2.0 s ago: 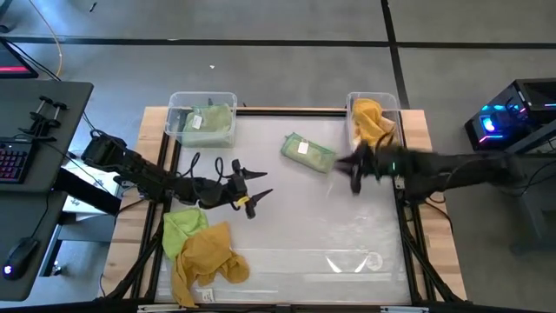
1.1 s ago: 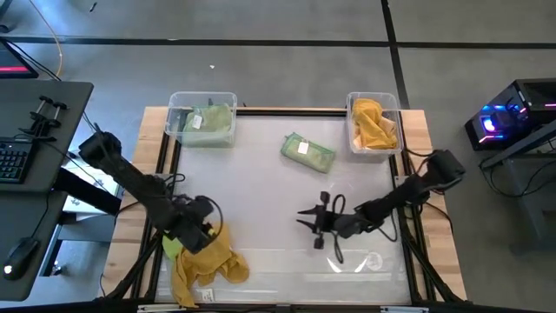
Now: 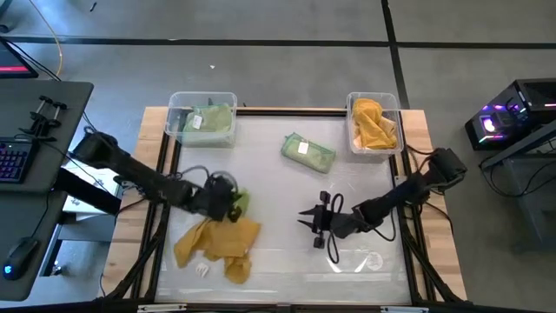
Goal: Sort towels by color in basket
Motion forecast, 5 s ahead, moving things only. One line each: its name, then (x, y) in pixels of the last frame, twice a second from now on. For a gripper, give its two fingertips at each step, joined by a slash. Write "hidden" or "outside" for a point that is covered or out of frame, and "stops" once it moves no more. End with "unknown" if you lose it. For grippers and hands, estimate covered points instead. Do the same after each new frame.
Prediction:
lime green towel: (232, 204) (224, 137) (212, 112) (212, 116) stops
mustard yellow towel: (222, 243) (224, 240) (224, 240) (224, 240) (224, 240) (224, 240) (224, 240) (224, 240) (224, 240) (224, 240) (235, 238)
robot's left gripper: (241, 194)/(241, 194) (239, 126)/(239, 126) (206, 88)/(206, 89) (204, 106)/(210, 110) (202, 103)/(210, 109) (212, 113)/(216, 115) (215, 116)/(216, 117) (216, 115)/(218, 116) (246, 172)/(247, 175) (233, 224)/(233, 227) (240, 218)/(242, 227)
robot's right gripper: (298, 220)/(299, 214) (306, 208)/(308, 202) (307, 207)/(309, 201) (308, 207)/(310, 201) (307, 203)/(310, 197) stops

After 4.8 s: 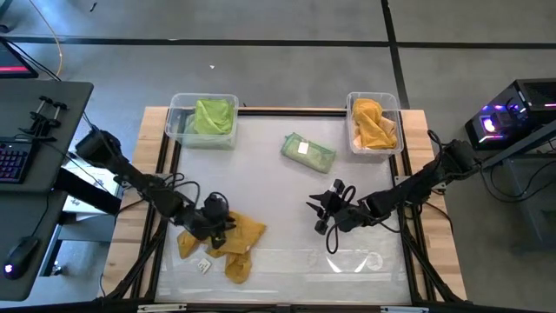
mustard yellow towel: (224, 240) (250, 235) (274, 222) (273, 211) (258, 200) (300, 208) (293, 221) (293, 224) (292, 224) (294, 224) (295, 216)
robot's left gripper: (235, 221)/(236, 225) (255, 219)/(255, 229) (291, 202)/(291, 203) (273, 197)/(273, 197) (253, 185)/(253, 185) (290, 203)/(290, 203) (283, 199)/(283, 199) (289, 207)/(288, 212) (268, 196)/(269, 205) (281, 197)/(282, 204) (278, 189)/(279, 195)
robot's right gripper: (306, 202)/(309, 197) (306, 202)/(309, 197) (308, 204)/(311, 199) (308, 220)/(309, 213) (306, 214)/(307, 208) (327, 222)/(328, 214) (323, 229)/(324, 222) (306, 217)/(307, 209) (293, 222)/(293, 206) (291, 225)/(290, 210) (299, 241)/(297, 224)

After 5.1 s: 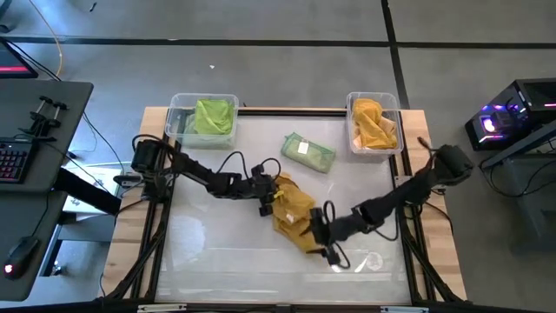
mustard yellow towel: (295, 214) (295, 204) (292, 206) (289, 205) (288, 207) (290, 209) (291, 209) (292, 209) (290, 208) (288, 207) (316, 193)
robot's left gripper: (278, 187)/(279, 193) (279, 187)/(280, 193) (287, 198)/(287, 205) (287, 201)/(287, 208) (283, 220)/(281, 228) (276, 196)/(277, 203) (281, 199)/(282, 206) (282, 200)/(283, 207) (283, 200)/(284, 207) (280, 200)/(281, 208) (272, 188)/(273, 195)
robot's right gripper: (305, 251)/(300, 235) (304, 234)/(303, 229) (299, 210)/(299, 209) (296, 205)/(297, 203) (296, 210)/(297, 207) (298, 211)/(301, 203) (292, 218)/(293, 207) (286, 213)/(289, 198) (293, 215)/(297, 203) (294, 215)/(295, 213) (322, 197)/(322, 196)

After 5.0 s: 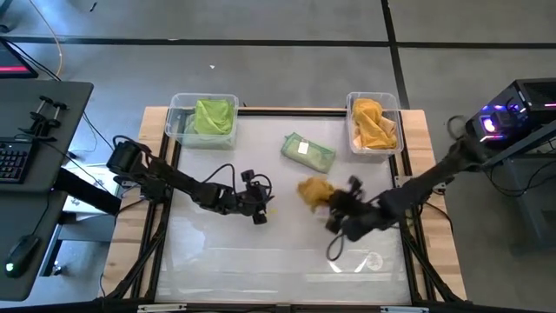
mustard yellow towel: (316, 193) (370, 119) (371, 125) stops
pale green folded towel: (308, 153) (308, 153) (308, 153) (308, 153) (308, 153) (308, 153) (308, 153) (308, 153) (308, 153) (302, 157) (285, 192)
robot's left gripper: (272, 188)/(273, 195) (273, 188)/(275, 195) (274, 188)/(276, 195) (274, 188)/(276, 195) (274, 188)/(276, 195) (274, 188)/(276, 195) (274, 188)/(276, 195) (274, 186)/(276, 193) (258, 178)/(260, 185) (256, 179)/(259, 186) (278, 198)/(279, 205)
robot's right gripper: (322, 197)/(322, 196) (376, 125)/(377, 124) (374, 127)/(376, 126) (374, 124)/(383, 120) (373, 125)/(376, 123) (371, 129)/(374, 127) (361, 121)/(368, 117) (313, 175)/(316, 168) (304, 163)/(308, 157) (302, 175)/(303, 175) (289, 206)/(289, 206)

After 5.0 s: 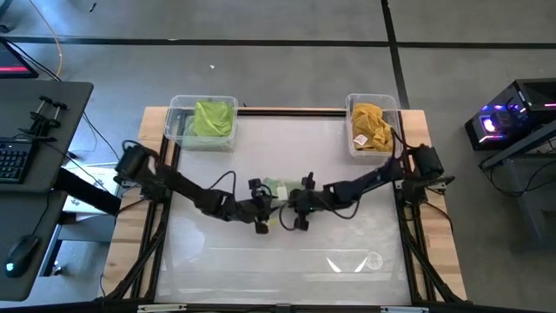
pale green folded towel: (285, 192) (285, 193) (286, 195) (284, 195) (245, 141) (220, 125) (210, 120) (209, 123) (206, 125) stops
robot's left gripper: (278, 198)/(279, 205) (273, 190)/(277, 203) (272, 195)/(274, 206) (269, 196)/(269, 196) (226, 150)/(227, 150) (187, 116)/(188, 117) (198, 118)/(199, 121) (188, 99)/(197, 111) (227, 132)/(232, 143) (243, 164)/(244, 177) (241, 159)/(244, 172)
robot's right gripper: (289, 206)/(289, 206) (287, 205)/(288, 204) (287, 206)/(288, 204) (298, 197)/(301, 190) (304, 204)/(306, 198) (303, 204)/(306, 197) (303, 202)/(306, 195) (303, 201)/(306, 195) (291, 220)/(293, 213) (323, 200)/(323, 193) (351, 192)/(349, 186)

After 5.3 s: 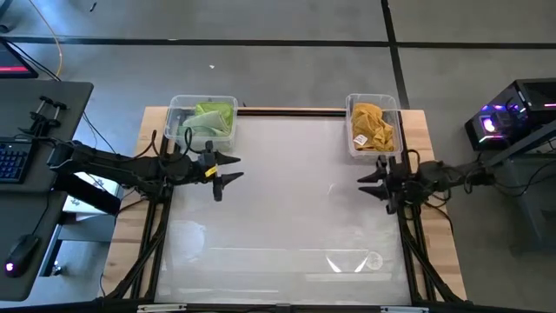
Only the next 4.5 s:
robot's left gripper: (241, 160)/(243, 172) (240, 157)/(244, 169) (235, 152)/(239, 164) (221, 163)/(220, 174) (222, 176)/(220, 188) (224, 177)/(223, 189) (224, 189)/(224, 190) (224, 190)/(224, 190) (223, 189)/(223, 190) (218, 183)/(218, 184)
robot's right gripper: (359, 187)/(358, 181) (351, 190)/(350, 184) (345, 187)/(345, 181) (343, 188)/(343, 182) (343, 188)/(343, 183) (343, 188)/(343, 183) (343, 188)/(343, 183) (343, 188)/(343, 183) (343, 188)/(343, 183) (347, 183)/(347, 178)

